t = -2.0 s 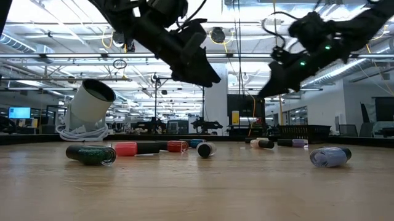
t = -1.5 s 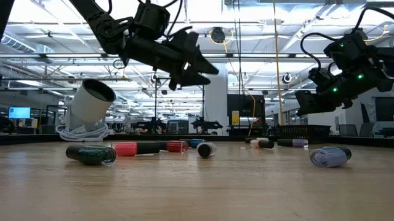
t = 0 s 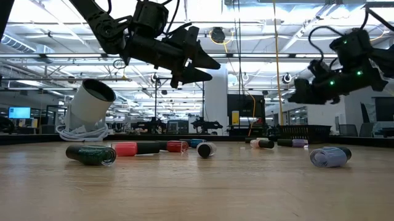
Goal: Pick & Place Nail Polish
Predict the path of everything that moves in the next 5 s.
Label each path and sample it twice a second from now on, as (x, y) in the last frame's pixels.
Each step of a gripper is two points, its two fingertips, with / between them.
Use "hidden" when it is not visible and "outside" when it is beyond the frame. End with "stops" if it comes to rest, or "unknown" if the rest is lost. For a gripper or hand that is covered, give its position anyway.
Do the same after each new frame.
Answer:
dark green nail polish bottle: (91, 155) (91, 155) (91, 155) (91, 155) (91, 155) (93, 155) (96, 155) (100, 155) (112, 119) (121, 84) (126, 54)
robot's left gripper: (213, 77)/(220, 67) (214, 77)/(220, 67) (217, 67)/(219, 54) (173, 108)/(165, 97) (107, 128)/(83, 117) (106, 127)/(75, 125) (107, 148)/(73, 153) (91, 164)/(69, 168) (68, 157)/(63, 156) (125, 71)/(124, 71) (127, 58)/(127, 56)
robot's right gripper: (290, 99)/(297, 100) (280, 64)/(277, 72) (280, 58)/(276, 66) (280, 58)/(276, 67) (280, 56)/(276, 64) stops

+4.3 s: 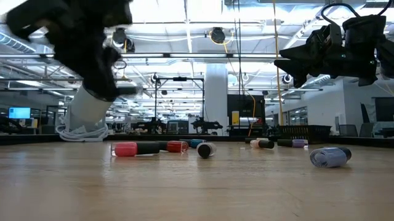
dark green nail polish bottle: (121, 91) (121, 72) (129, 45) hidden hidden hidden (140, 38) (143, 58) (148, 84) (151, 69) (150, 15)
robot's left gripper: (119, 93)/(117, 93) (120, 76)/(119, 75) (131, 22)/(131, 19) outside outside (137, 6)/(136, 5) (138, 40)/(139, 41) (139, 47)/(140, 48) (149, 100)/(150, 100) (140, 102)/(138, 100) outside
robot's right gripper: (278, 54)/(275, 62) (278, 54)/(275, 62) (276, 58)/(274, 66) (276, 58)/(274, 66) (276, 58)/(274, 66) (276, 59)/(274, 67) (276, 61)/(274, 69) stops

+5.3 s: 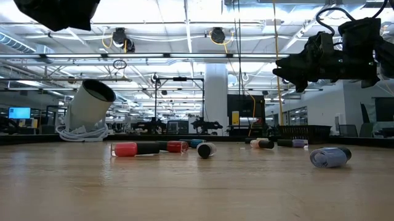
dark green nail polish bottle: hidden hidden hidden hidden (185, 60) (195, 80) (216, 74) (222, 70) (223, 69) (224, 69) (229, 76)
robot's left gripper: outside outside outside (189, 9)/(188, 7) (182, 65)/(182, 66) (190, 85)/(190, 86) (215, 74)/(215, 76) (219, 70)/(219, 72) (220, 70)/(220, 72) stops
robot's right gripper: (276, 64)/(274, 71) (275, 64)/(274, 71) (275, 65)/(274, 72) (276, 64)/(274, 73) (271, 72)/(270, 80) (266, 69)/(266, 81) (254, 62)/(254, 75) (238, 57)/(238, 72) (226, 61)/(226, 75) (226, 65)/(226, 71) (226, 67)/(226, 71)

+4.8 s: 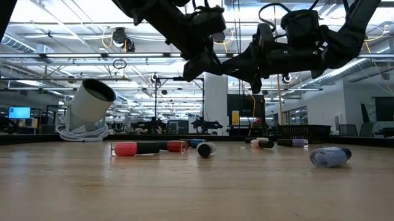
dark green nail polish bottle: (224, 68) (237, 88) (251, 108) (259, 120) hidden hidden hidden hidden hidden hidden hidden
robot's left gripper: (222, 70)/(222, 72) (219, 60)/(226, 67) (213, 59)/(222, 59) (210, 84)/(217, 80) (209, 87)/(218, 80) (209, 87)/(217, 81) (210, 87)/(218, 81) (206, 93)/(210, 90) (147, 111)/(145, 107) (133, 129)/(133, 126) (146, 136)/(151, 135)
robot's right gripper: (226, 66)/(226, 70) (228, 76)/(228, 79) (245, 110)/(247, 112) (283, 105)/(285, 104) (307, 110)/(310, 109) (306, 110)/(313, 107) (273, 96)/(277, 98) (258, 54)/(257, 62) (258, 42)/(255, 50) (258, 38)/(255, 46) (258, 37)/(255, 45)

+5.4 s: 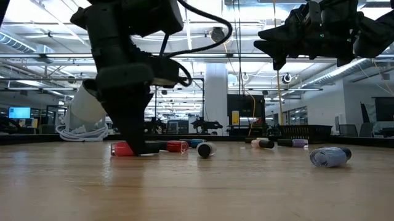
coral pink nail polish bottle: (135, 149) (133, 148) (131, 148) (131, 147) (147, 126) (215, 32) (222, 27) (214, 34) (213, 39) (213, 47) (213, 46)
robot's left gripper: (136, 150)/(139, 153) (128, 151)/(128, 157) (139, 150)/(139, 155) (138, 152)/(141, 154) (164, 124)/(165, 124) (226, 27)/(226, 25) (234, 19)/(234, 17) (217, 23)/(217, 22) (218, 32)/(218, 30) (218, 41)/(218, 40) (219, 37)/(219, 35)
robot's right gripper: (258, 37)/(255, 44) (258, 37)/(255, 44) (258, 37)/(255, 45) (258, 38)/(255, 45) (258, 41)/(255, 48) (258, 42)/(255, 50) (264, 71)/(261, 76) (255, 83)/(254, 87) (229, 63)/(228, 74) (213, 49)/(214, 60) (211, 46)/(212, 56)

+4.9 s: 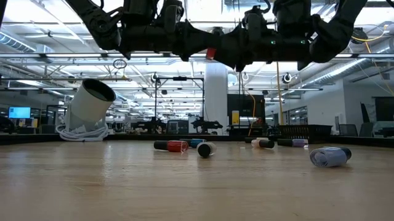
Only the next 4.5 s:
coral pink nail polish bottle: (213, 46) (214, 44) (214, 44) (214, 44) (214, 44) (219, 45) (225, 46) (245, 29) (257, 13) (250, 14)
robot's left gripper: (218, 39)/(218, 38) (220, 36)/(220, 34) (220, 34)/(220, 33) (220, 39)/(221, 34) (218, 45)/(224, 33) (212, 30)/(218, 12) (188, 36)/(191, 19) (161, 55)/(162, 43) (167, 44)/(161, 30) (150, 25)/(139, 5)
robot's right gripper: (211, 46)/(212, 56) (211, 48)/(212, 55) (211, 45)/(211, 48) (211, 46)/(211, 50) (211, 49)/(211, 53) (213, 62)/(212, 66) (215, 60)/(214, 65) (242, 25)/(234, 33) (268, 3)/(256, 11) (250, 11)/(240, 18)

